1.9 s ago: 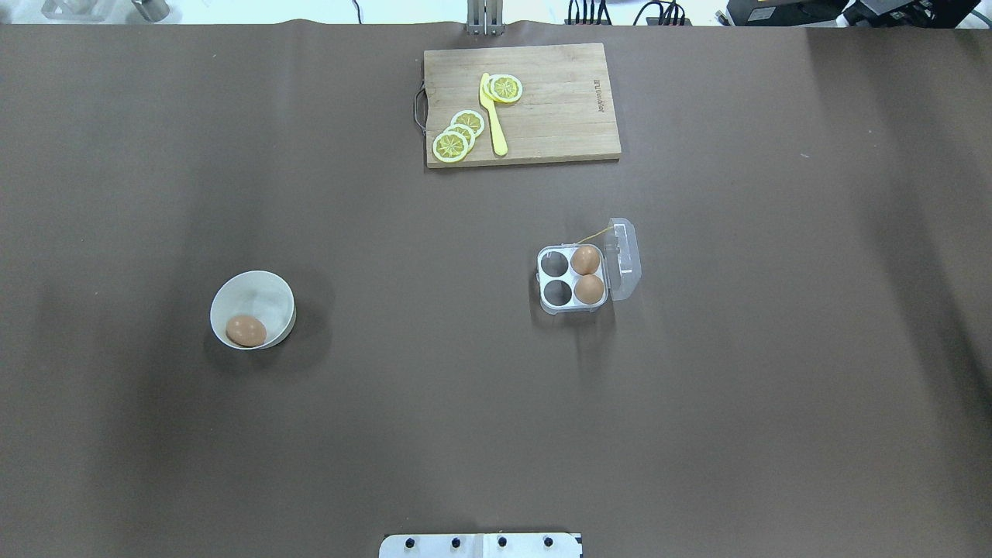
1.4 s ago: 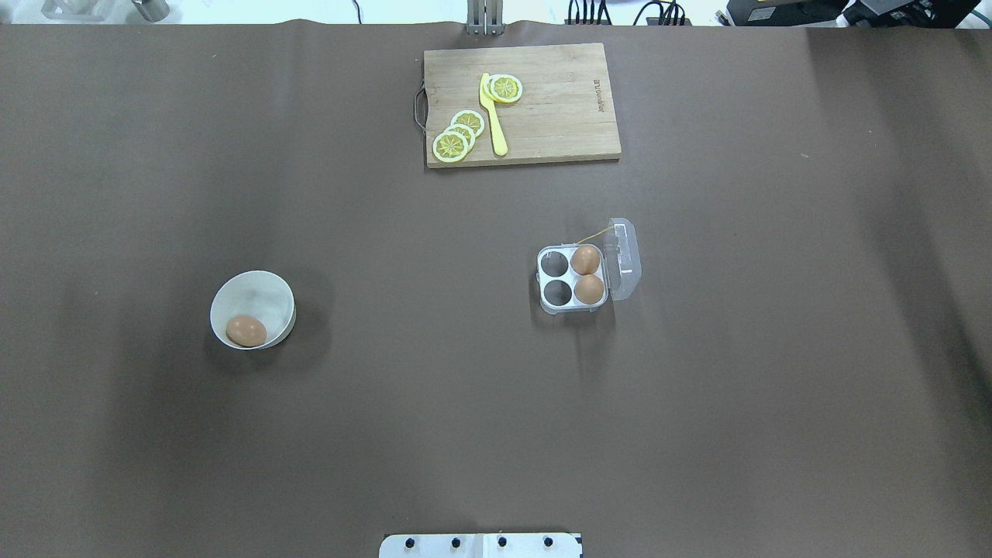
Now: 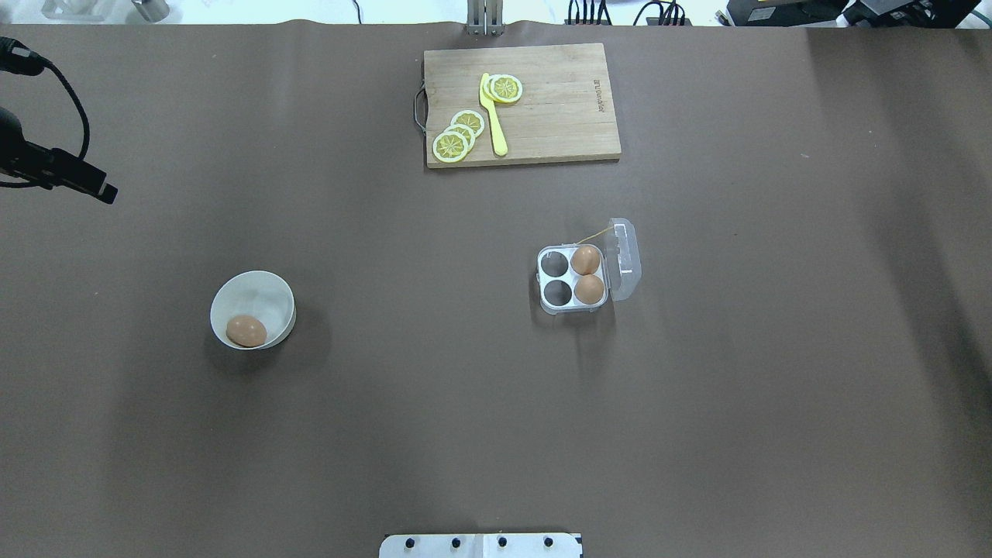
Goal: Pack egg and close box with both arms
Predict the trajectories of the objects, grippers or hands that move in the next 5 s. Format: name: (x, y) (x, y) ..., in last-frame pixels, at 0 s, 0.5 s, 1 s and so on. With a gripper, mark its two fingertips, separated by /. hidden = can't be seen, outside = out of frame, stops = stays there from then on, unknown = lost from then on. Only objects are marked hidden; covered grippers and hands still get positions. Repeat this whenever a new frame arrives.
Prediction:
robot's left gripper: (54, 183)/(111, 197) (117, 208)/(175, 220) (170, 245)/(225, 258) (203, 274)/(255, 290) (216, 288)/(263, 303) (228, 297)/(270, 311) (226, 301)/(268, 315) (227, 310)/(269, 325) (223, 315)/(265, 330) (227, 321)/(268, 337) (230, 322)/(269, 337)

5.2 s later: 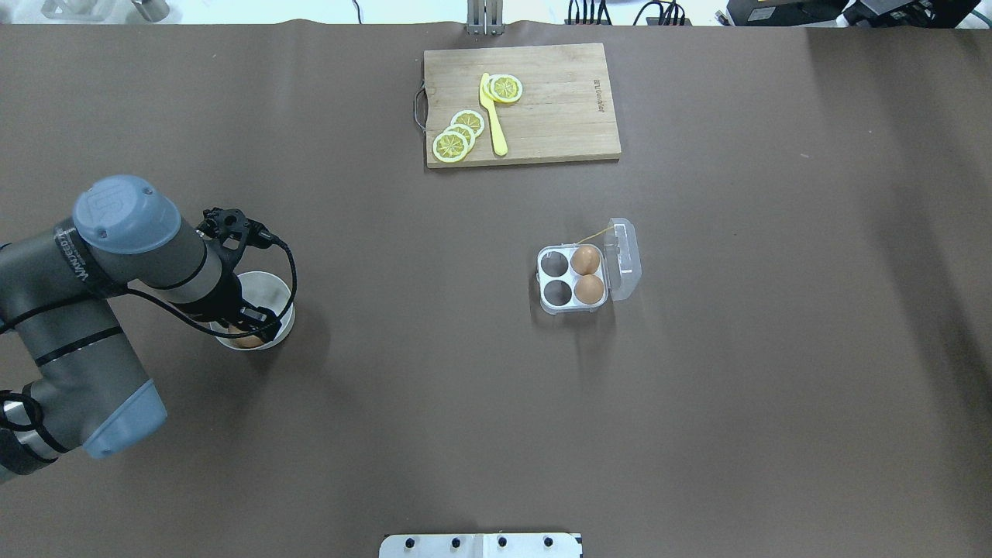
brown egg: (246, 330) (246, 330) (245, 331) (246, 327) (257, 309) (288, 270) (347, 217) (404, 191) (463, 188) (500, 202) (521, 213)
robot's left gripper: (231, 322)/(270, 337) (231, 323)/(269, 337) (231, 324)/(267, 338) (233, 323)/(268, 337) (238, 307)/(273, 320) (276, 256)/(312, 269) (336, 206)/(374, 213) (388, 183)/(425, 184) (446, 187)/(483, 185) (484, 198)/(522, 197) (506, 207)/(544, 205)

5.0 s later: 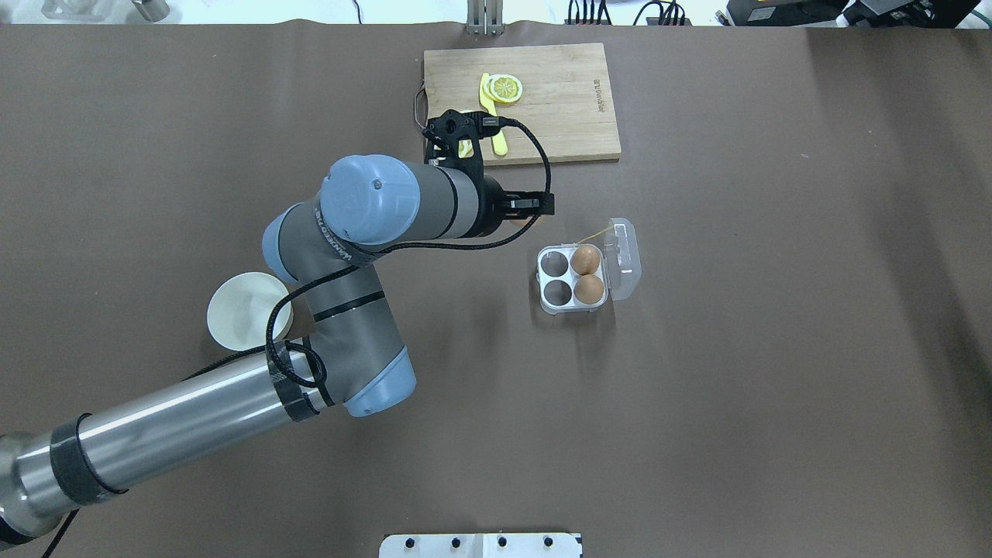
brown egg: (522, 214) (536, 226) (544, 240) (549, 251) (554, 261) stops
robot's left gripper: (508, 208)/(546, 206) (524, 219)/(563, 218) (534, 230)/(572, 230) (533, 240)/(571, 240) (537, 252)/(575, 254) (532, 253)/(581, 255) (529, 250)/(583, 252) (496, 225)/(550, 227) (366, 163)/(419, 158) (225, 131)/(284, 133) (88, 127)/(146, 141)
robot's right gripper: outside outside outside outside outside outside outside outside outside (980, 179)/outside (861, 220)/(884, 205)

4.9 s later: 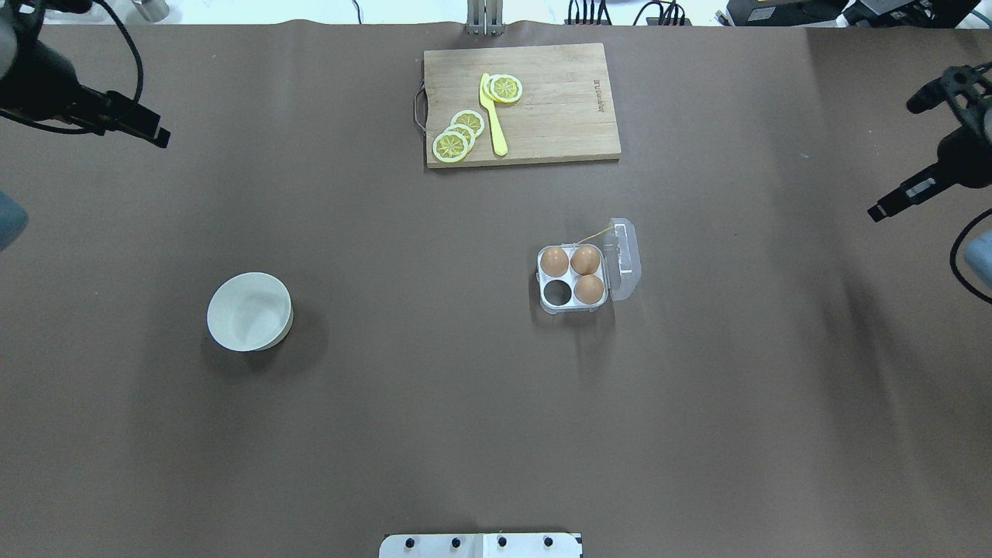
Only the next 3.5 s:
robot's left gripper: (112, 128)/(171, 140) (15, 131)/(72, 151) outside/(20, 172) outside/(4, 175) outside/(1, 180) outside outside outside
robot's right gripper: (883, 214)/(913, 198) (788, 248)/(803, 234) (715, 259)/(723, 250) (653, 268)/(658, 261) (618, 281)/(624, 272) (606, 284)/(625, 258) (676, 225)/(716, 189) (803, 163)/(854, 135)

